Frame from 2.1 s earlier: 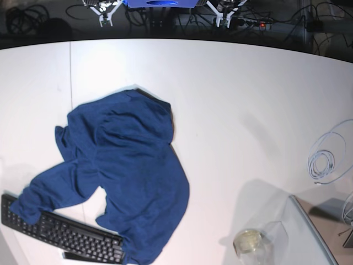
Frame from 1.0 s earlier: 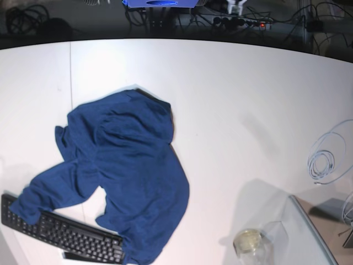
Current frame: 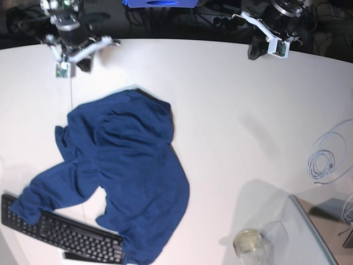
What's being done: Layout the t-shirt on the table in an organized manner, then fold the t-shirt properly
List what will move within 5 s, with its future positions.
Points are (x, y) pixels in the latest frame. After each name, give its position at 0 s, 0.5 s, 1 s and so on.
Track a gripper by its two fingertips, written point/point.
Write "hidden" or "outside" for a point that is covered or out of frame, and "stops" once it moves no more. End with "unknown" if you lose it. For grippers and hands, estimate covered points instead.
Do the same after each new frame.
blue long-sleeved t-shirt: (117, 172) (117, 172) (117, 172) (114, 173) (110, 170) (115, 165) (125, 160) (133, 158) (133, 161) stops
robot's left gripper: (251, 57)/(251, 56) (285, 65)/(285, 65) (292, 68)/(292, 67) (274, 82)/(274, 82) (193, 148)/(193, 148) (188, 166)/(163, 165) (207, 157)/(206, 157) (188, 176)/(188, 176) (191, 196)/(177, 195) (288, 122)/(269, 125) (302, 108)/(284, 109)
robot's right gripper: (88, 72)/(88, 72) (123, 103)/(108, 97) (104, 117)/(95, 105) (74, 108)/(74, 108) (66, 106)/(66, 105) (67, 106)/(66, 106) (59, 114)/(59, 114) (38, 157)/(38, 156) (26, 165)/(18, 155) (91, 118)/(82, 110) (102, 117)/(92, 110)

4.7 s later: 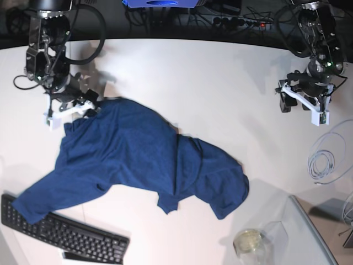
blue long-sleeved t-shirt: (133, 162) (133, 162) (133, 163) (133, 165) (132, 167) (132, 165) (147, 147) (129, 190) (138, 181) (153, 166) (146, 170)
robot's left gripper: (302, 109)/(283, 110) (302, 108)/(284, 109) (302, 105)/(283, 106) (240, 118)/(220, 113) (239, 136)/(213, 137) (212, 157)/(212, 157) (269, 171)/(269, 171) outside (247, 241)/(246, 241) (248, 228)/(248, 228) (250, 201)/(239, 203)
robot's right gripper: (91, 117)/(82, 110) (102, 119)/(92, 112) (99, 110)/(98, 110) (99, 149)/(98, 148) (80, 159)/(79, 159) (82, 139)/(81, 139) (76, 116)/(75, 116) (33, 221)/(33, 220) (22, 213)/(21, 212) (32, 214)/(31, 213) (40, 198)/(31, 188)

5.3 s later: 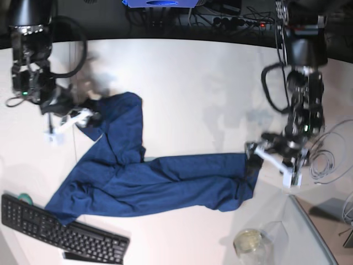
blue long-sleeved t-shirt: (142, 173) (142, 173) (142, 172) (141, 170) (140, 173) (141, 178) (148, 181) (149, 182) (149, 182) (149, 181) (142, 169)
robot's left gripper: (280, 174)/(248, 175) (313, 112)/(282, 115) (312, 109)/(280, 110) (312, 108)/(280, 110) (312, 110)/(280, 112) (312, 112)/(280, 113) (309, 111)/(277, 113) (305, 101)/(275, 105) (304, 102)/(275, 106) (287, 117)/(257, 125) (261, 139)/(233, 146)
robot's right gripper: (95, 130)/(83, 124) (102, 124)/(87, 124) (119, 114)/(104, 113) (109, 81)/(107, 81) (88, 99)/(87, 99) (30, 160)/(29, 160) (140, 248)/(116, 251) (93, 177)/(75, 170) (85, 173)/(84, 172) (79, 171)/(79, 171) (56, 161)/(55, 161)

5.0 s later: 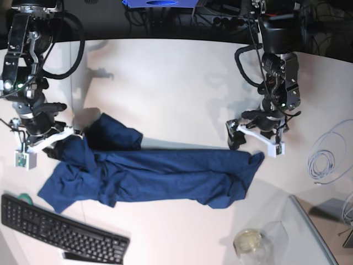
blue long-sleeved t-shirt: (142, 169) (142, 168) (143, 165) (156, 140) (156, 141) (156, 141) (156, 141) (160, 143) (141, 179) (130, 208) (150, 183)
robot's left gripper: (261, 139)/(233, 146) (249, 155)/(222, 165) (254, 152)/(253, 152) (270, 156)/(269, 156) (263, 132)/(262, 132) (265, 129)/(264, 129) (268, 124)/(267, 124) (280, 141)/(279, 142) (246, 228)/(245, 228) outside (250, 137)/(250, 137)
robot's right gripper: (56, 161)/(55, 161) (57, 159)/(56, 159) (57, 154)/(56, 154) (44, 160)/(44, 160) (87, 123)/(72, 116) (100, 113)/(85, 108) (112, 107)/(99, 101) (89, 125)/(87, 125) (48, 226)/(46, 225) outside (57, 117)/(56, 116)

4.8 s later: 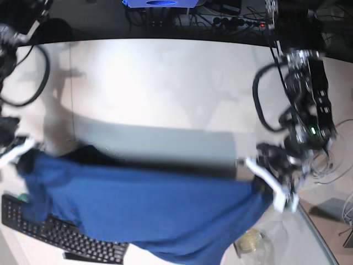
blue long-sleeved t-shirt: (148, 202) (154, 153) (154, 149) (155, 145) (156, 138) (158, 131) (159, 129) (159, 129) (159, 129) (160, 129) (162, 128)
robot's left gripper: (258, 193)/(257, 193) (254, 104)/(253, 104) (255, 91)/(254, 91) (310, 103)/(276, 101) (255, 107)/(255, 107) (269, 92)/(269, 92) (270, 119)/(270, 119) (298, 105)/(298, 105) (301, 99)/(301, 99) (302, 100)/(302, 100) (302, 105)/(302, 105)
robot's right gripper: (25, 179)/(23, 179) (63, 91)/(62, 91) (70, 73)/(63, 70) (43, 94)/(33, 90) (69, 118)/(69, 118) (68, 84)/(67, 84) (49, 177)/(37, 172) (68, 201)/(55, 198) (59, 179)/(53, 177) (71, 177)/(70, 177) (122, 95)/(113, 97)

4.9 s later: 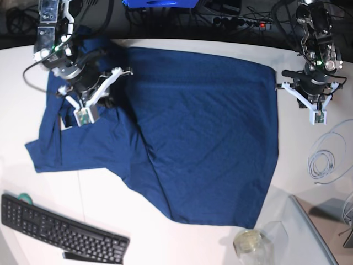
blue long-sleeved t-shirt: (162, 128) (162, 128) (162, 128) (162, 128) (162, 129) (162, 131) (161, 134) (161, 136) stops
robot's left gripper: (302, 104)/(302, 104) (302, 106)/(302, 106) (301, 98)/(301, 98) (301, 99)/(301, 99) (301, 98)/(301, 98) (301, 98)/(301, 98) (301, 98)/(301, 98) (306, 105)/(306, 105) (305, 100)/(305, 100) (302, 94)/(302, 94) (299, 91)/(299, 91)
robot's right gripper: (113, 109)/(112, 110) (105, 164)/(88, 167) (78, 169)/(61, 169) (82, 169)/(67, 167) (81, 169)/(80, 169) (80, 220)/(79, 220) outside outside outside outside (80, 242)/(58, 246)

